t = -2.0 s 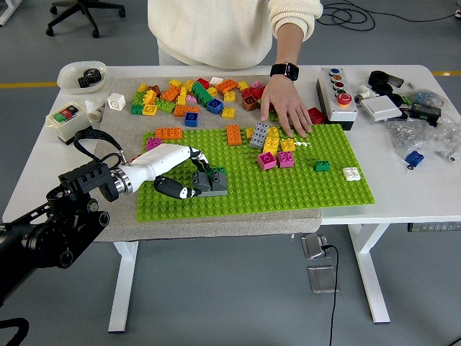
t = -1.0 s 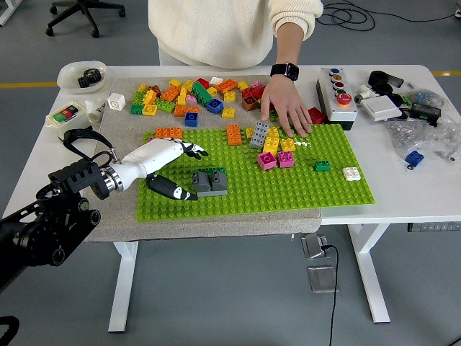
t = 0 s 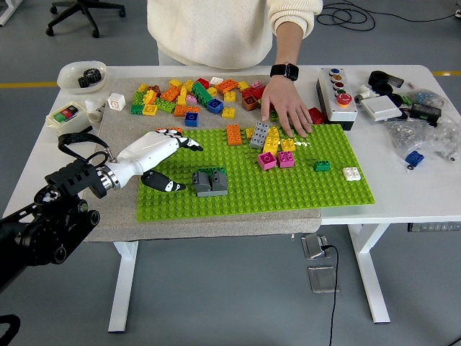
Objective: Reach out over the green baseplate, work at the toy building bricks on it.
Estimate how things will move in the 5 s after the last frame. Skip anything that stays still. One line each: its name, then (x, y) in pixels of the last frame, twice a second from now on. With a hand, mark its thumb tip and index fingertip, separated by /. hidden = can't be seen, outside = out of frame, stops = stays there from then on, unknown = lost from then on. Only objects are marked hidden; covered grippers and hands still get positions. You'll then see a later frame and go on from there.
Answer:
left white and black robot hand: (185, 187)/(202, 150) (191, 185)/(206, 149) (196, 183)/(209, 149) (198, 184)/(210, 148) (198, 184)/(208, 148) (193, 181)/(202, 145) (185, 171)/(191, 141) (187, 168)/(185, 145) (201, 187)/(196, 164) (204, 195)/(198, 172) (204, 195)/(198, 172)

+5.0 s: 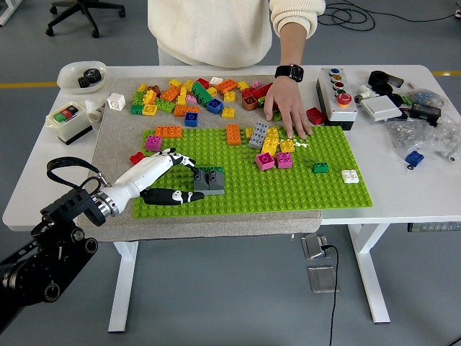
left white and black robot hand: (204, 195)/(198, 172) (203, 197)/(197, 174) (205, 200)/(199, 176) (203, 203)/(198, 177) (205, 204)/(200, 177) (204, 190)/(199, 167) (202, 164)/(197, 139) (199, 151)/(194, 119) (196, 165)/(189, 120) (194, 157)/(187, 107) (161, 125)/(168, 95)
human hand with watch on the right: (269, 120)/(290, 138) (269, 120)/(290, 138) (269, 120)/(290, 138) (269, 120)/(290, 138) (269, 120)/(290, 138) (258, 97)/(277, 112) (192, 16)/(191, 11) (60, 12)/(58, 16) outside outside outside

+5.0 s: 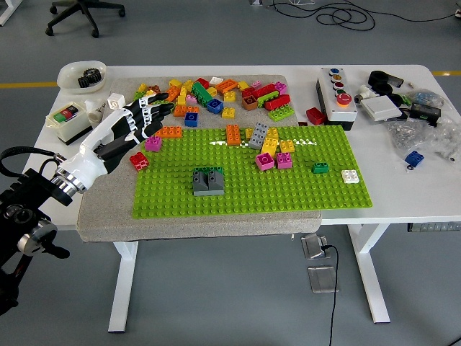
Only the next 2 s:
left white and black robot hand: (161, 125)/(168, 95) (110, 85)/(133, 77) (89, 72)/(117, 72) (85, 69)/(112, 74) (84, 68)/(110, 75)

